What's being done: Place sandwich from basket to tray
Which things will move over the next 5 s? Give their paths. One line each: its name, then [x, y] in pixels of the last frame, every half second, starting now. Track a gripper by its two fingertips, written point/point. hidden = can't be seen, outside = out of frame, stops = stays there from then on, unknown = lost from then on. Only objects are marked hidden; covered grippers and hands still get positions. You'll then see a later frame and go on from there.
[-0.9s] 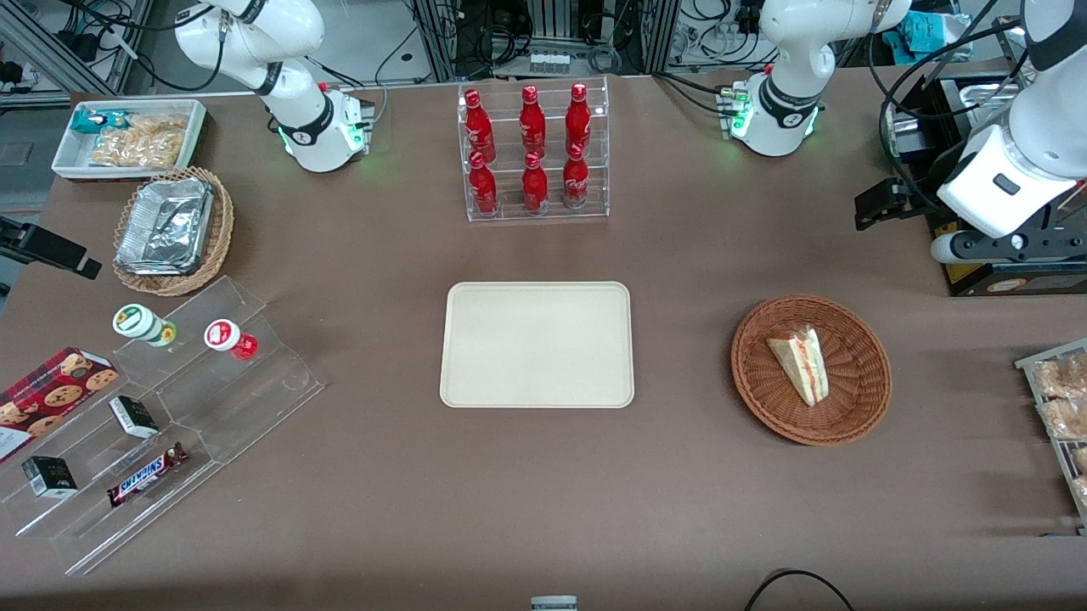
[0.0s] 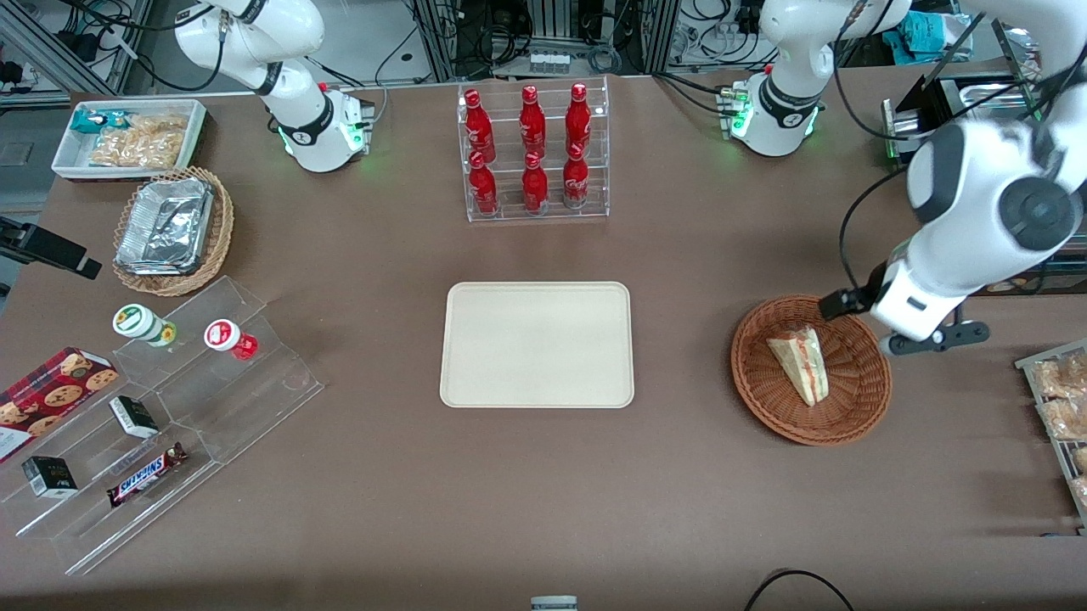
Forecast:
wrapped triangular sandwich: [800, 363] [800, 363] [796, 362] [770, 355] [736, 349] [664, 344] [592, 340] [537, 336] stops
robot gripper: [887, 339]/[921, 336] [840, 361]/[870, 351] [797, 377]/[822, 362] [769, 367]/[793, 355] [731, 359]/[755, 349] [656, 353]/[682, 347] [581, 347]/[608, 345] [534, 344]/[563, 344] [630, 333]/[666, 331] [836, 278]/[873, 275] [914, 261]/[951, 259]

